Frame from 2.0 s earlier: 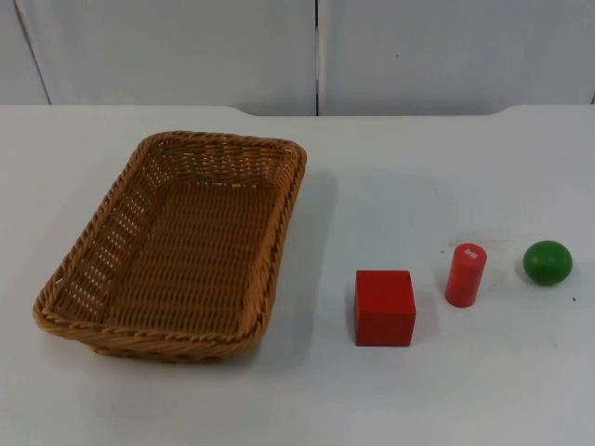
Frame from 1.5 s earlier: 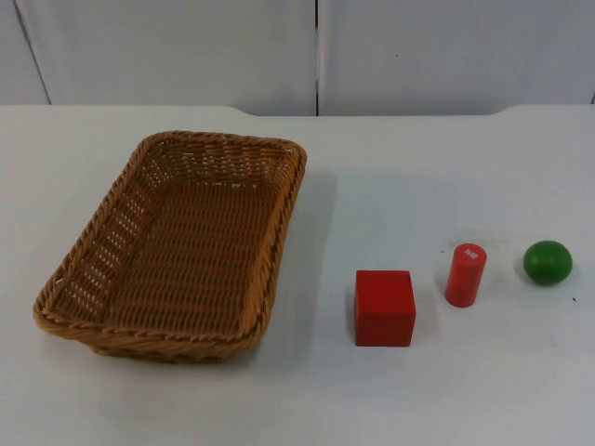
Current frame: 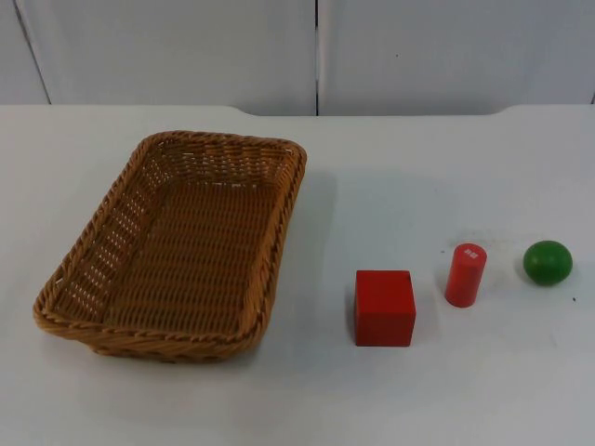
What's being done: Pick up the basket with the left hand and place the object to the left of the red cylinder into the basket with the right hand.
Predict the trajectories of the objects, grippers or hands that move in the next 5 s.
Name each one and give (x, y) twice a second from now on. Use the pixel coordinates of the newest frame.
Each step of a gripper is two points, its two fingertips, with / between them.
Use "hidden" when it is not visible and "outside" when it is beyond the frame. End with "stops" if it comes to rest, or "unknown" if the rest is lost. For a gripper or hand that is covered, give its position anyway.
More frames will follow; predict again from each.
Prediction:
brown wicker basket: (176, 247) (176, 247) (176, 247) (176, 247) (176, 247) (176, 247) (176, 247) (176, 247) (176, 247) (177, 238) (180, 216)
robot's left gripper: outside outside outside outside/(52, 72) (12, 134)/(102, 129) (57, 161)/(135, 158) (72, 204)/(144, 197) (80, 230)/(150, 223) (83, 251)/(152, 245) (100, 253)/(135, 250) (133, 251)/(142, 249)

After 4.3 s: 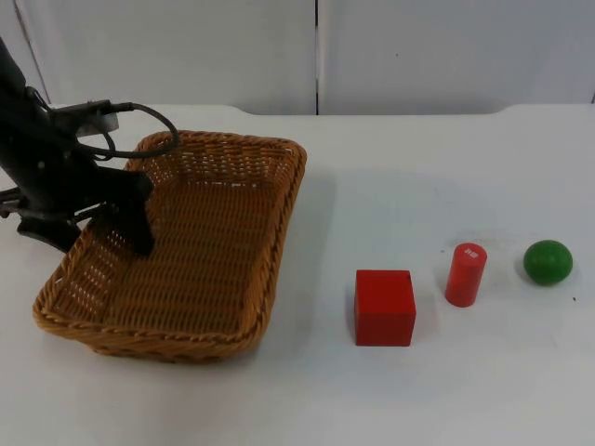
brown wicker basket: (176, 247) (179, 225) (182, 202) (168, 160) (144, 189) (123, 221) (106, 235) (89, 248) (61, 235) (66, 223) (74, 216)
robot's left gripper: (91, 251)/(143, 246) (123, 250)/(134, 248) (132, 234)/(141, 231) (105, 156)/(115, 152) (61, 177)/(72, 173) (6, 208)/(20, 203) outside outside outside outside outside

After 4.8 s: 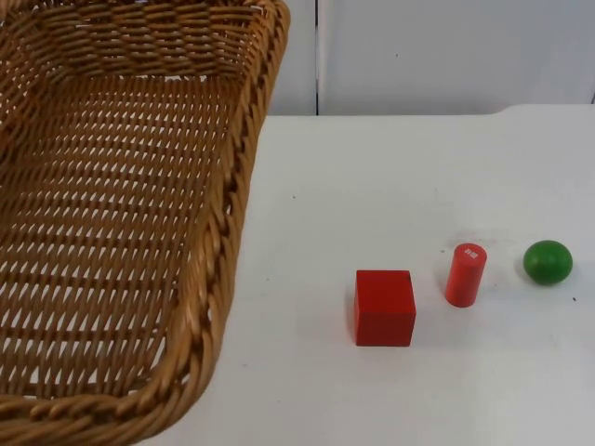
robot's right gripper: outside outside outside outside outside (476, 130)/(506, 62) (436, 256)/(436, 183) (392, 335)/(387, 262) (375, 342)/(373, 271) (373, 351)/(371, 280) (374, 351)/(372, 292)

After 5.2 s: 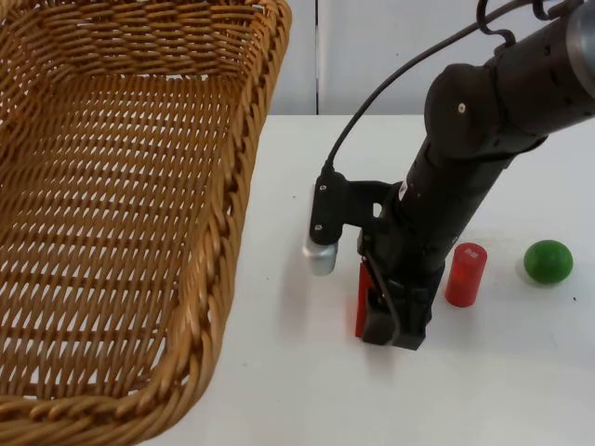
red cube: (387, 302) (395, 309) (415, 250) (459, 120) (496, 26) hidden hidden hidden hidden (138, 52) (146, 106)
robot's right gripper: (370, 334)/(370, 296) (378, 341)/(376, 303) (396, 284)/(393, 245) (436, 181)/(432, 137) outside outside outside outside outside (103, 63)/(135, 26) (108, 124)/(139, 88)

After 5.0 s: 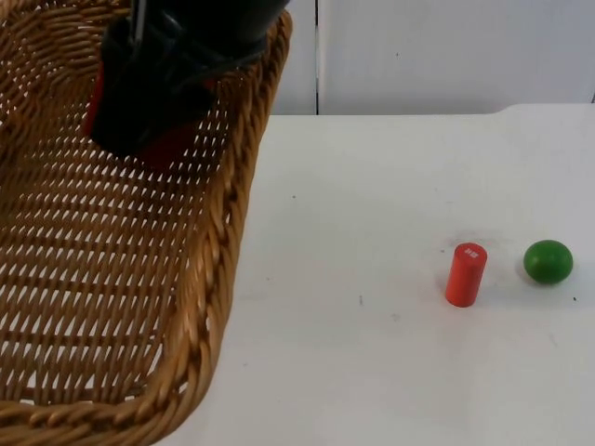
brown wicker basket: (73, 220) (73, 224) (72, 226) (71, 229) (70, 230) (70, 230) (72, 222) (86, 212) (108, 217) (130, 223) (152, 229)
red cube: (146, 106) (119, 126) (119, 129) (118, 131) (118, 132) (118, 134) (119, 128) (134, 143) (154, 159) (175, 175) (195, 190)
robot's left gripper: outside outside outside outside outside outside outside outside (41, 232)/(51, 228) (71, 257)/(81, 254) (100, 237)/(109, 234)
robot's right gripper: (108, 124)/(139, 88) (95, 135)/(147, 78) (75, 22)/outside (130, 15)/outside outside outside outside outside outside outside outside

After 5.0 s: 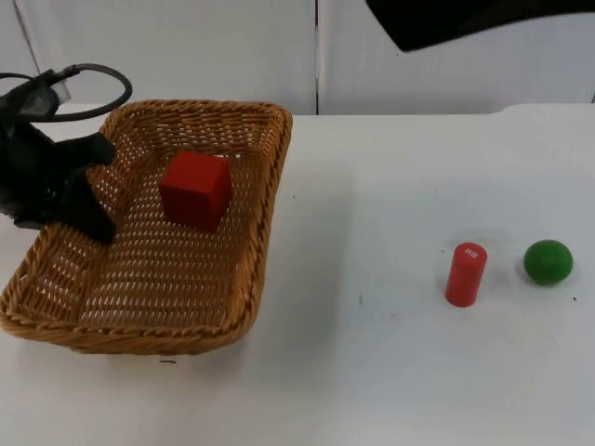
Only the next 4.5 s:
brown wicker basket: (152, 229) (156, 233) (156, 247) (156, 242) (159, 247) stops
red cube: (195, 190) (197, 198) (198, 212) (197, 207) (201, 215) stops
robot's left gripper: (100, 237)/(109, 234) (107, 237)/(115, 234) (108, 252)/(116, 249) (107, 248)/(115, 245) (105, 248)/(119, 243) (82, 234)/(139, 215) (22, 163)/(91, 150) outside/(58, 91) outside/(13, 105) outside

